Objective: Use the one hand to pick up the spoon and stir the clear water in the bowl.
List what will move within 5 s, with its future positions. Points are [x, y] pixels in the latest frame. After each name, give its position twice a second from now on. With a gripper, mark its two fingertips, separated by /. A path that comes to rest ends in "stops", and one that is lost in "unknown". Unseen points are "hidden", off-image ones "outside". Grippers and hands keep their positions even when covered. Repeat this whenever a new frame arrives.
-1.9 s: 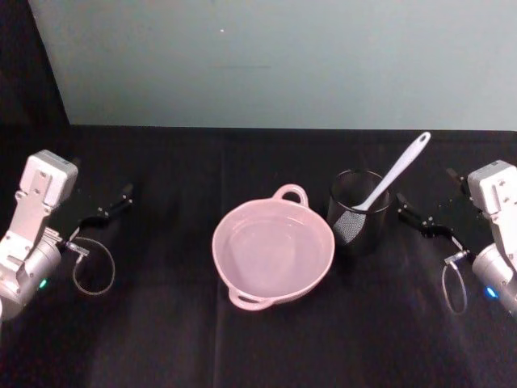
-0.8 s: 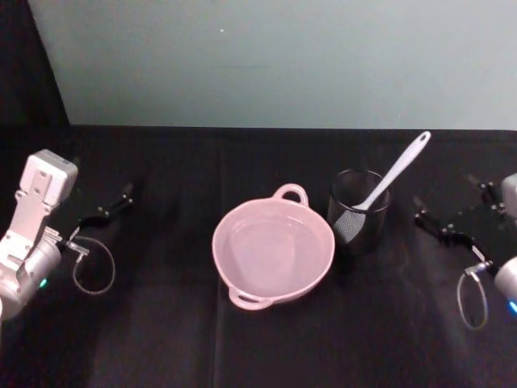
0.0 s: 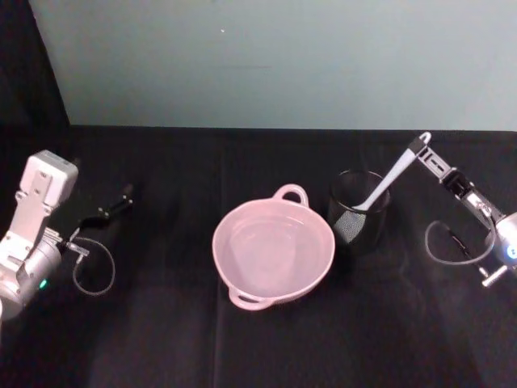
white silicone spoon: [380, 190] [380, 190] [380, 190] [378, 191] [378, 174] [378, 143] [375, 132] [376, 133] [310, 149] [275, 170] [260, 194]
robot's right gripper: [411, 144]/[434, 161] [408, 140]/[426, 158] [402, 139]/[419, 148] [408, 138]/[414, 141] [402, 125]/[406, 126] [388, 80]/[393, 77] [379, 68]/[384, 65] [379, 69]/[384, 66] [324, 75]/[329, 71] [251, 144]/[255, 139] [246, 149]/[250, 145]

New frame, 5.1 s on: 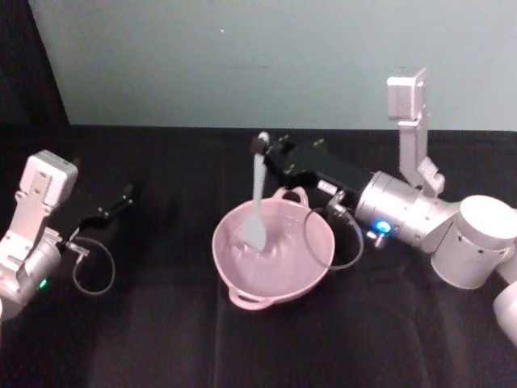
white silicone spoon: [257, 199] [294, 188] [274, 208] [251, 204] [288, 184] [298, 199] [257, 213] [257, 196] [294, 191] [280, 206] [255, 216]
robot's right gripper: [255, 143]/[259, 139] [299, 132]/[303, 129] [261, 163]/[265, 159] [238, 151]/[243, 147] [290, 131]/[295, 127] [300, 147]/[305, 143] [243, 162]/[248, 157] [253, 142]/[257, 139] [307, 132]/[311, 128] [269, 161]/[274, 157] [231, 161]/[235, 156]

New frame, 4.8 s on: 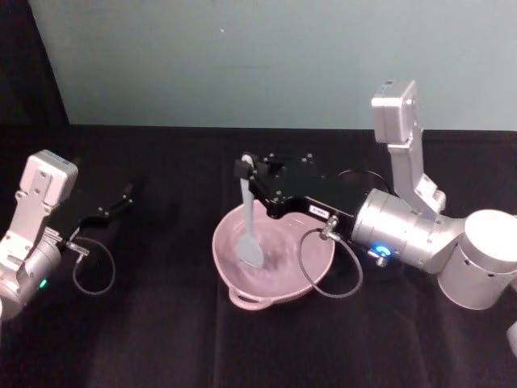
white silicone spoon: [249, 217] [263, 214] [278, 211] [292, 208] [247, 216] [258, 204] [298, 189] [275, 205] [240, 220] [256, 201] [297, 189]
robot's right gripper: [237, 167]/[241, 162] [248, 145]/[253, 141] [301, 135]/[305, 132] [280, 160]/[285, 156] [227, 171]/[231, 166] [255, 146]/[259, 142] [304, 130]/[309, 127] [271, 163]/[276, 158] [225, 170]/[229, 165] [247, 145]/[251, 142] [305, 130]/[310, 127]

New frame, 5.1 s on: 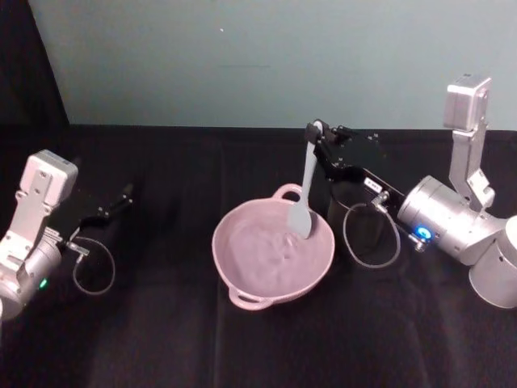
white silicone spoon: [306, 187] [270, 209] [257, 216] [280, 197] [296, 182] [286, 173] [277, 164] [283, 150] [343, 126] [366, 147] [369, 162]
robot's right gripper: [308, 132]/[313, 129] [271, 165]/[275, 160] [218, 172]/[223, 167] [252, 143]/[256, 139] [299, 131]/[304, 127] [267, 157]/[271, 152] [231, 163]/[236, 157] [276, 85]/[282, 80] [347, 62]/[353, 57] [370, 92]/[376, 89] [391, 117]/[396, 116]

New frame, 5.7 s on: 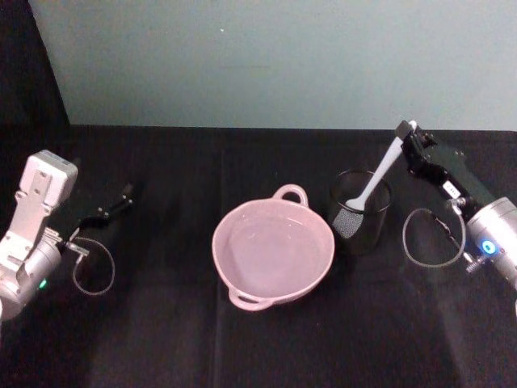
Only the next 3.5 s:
white silicone spoon: [374, 183] [385, 190] stops
robot's right gripper: [400, 128]/[405, 128] [418, 142]/[431, 145] [435, 139]/[461, 147] [423, 180]/[464, 172] [425, 211]/[468, 196] [410, 186]/[454, 166] [402, 194]/[445, 175] [403, 193]/[446, 174]

